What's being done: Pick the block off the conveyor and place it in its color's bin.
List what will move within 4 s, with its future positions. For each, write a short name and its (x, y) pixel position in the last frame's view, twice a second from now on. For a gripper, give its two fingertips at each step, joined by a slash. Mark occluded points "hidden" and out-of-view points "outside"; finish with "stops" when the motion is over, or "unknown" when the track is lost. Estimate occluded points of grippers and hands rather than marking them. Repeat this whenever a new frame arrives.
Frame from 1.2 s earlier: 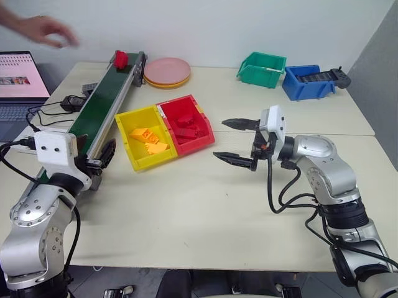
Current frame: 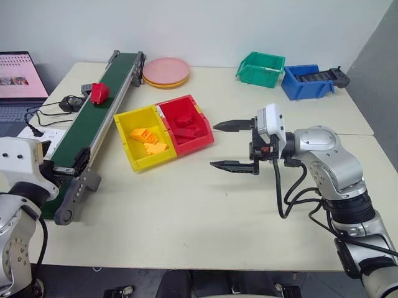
red block: (99, 93) (84, 116) (70, 140) (56, 166) (62, 163) (104, 131) (170, 110) (179, 121) (184, 127)
left gripper: (50, 141)/(89, 148) (43, 152)/(79, 156) (34, 160)/(68, 164) (35, 164)/(66, 165) (51, 151)/(77, 153) (97, 119)/(120, 124) (169, 99)/(184, 107) (158, 104)/(175, 116) (146, 108)/(166, 124)
right gripper: (213, 127)/(210, 163) (207, 131)/(208, 169) (205, 137)/(208, 178) (206, 140)/(210, 181) (208, 140)/(212, 181) (220, 135)/(220, 174) (241, 126)/(233, 160) (245, 127)/(237, 161) (248, 128)/(239, 162)

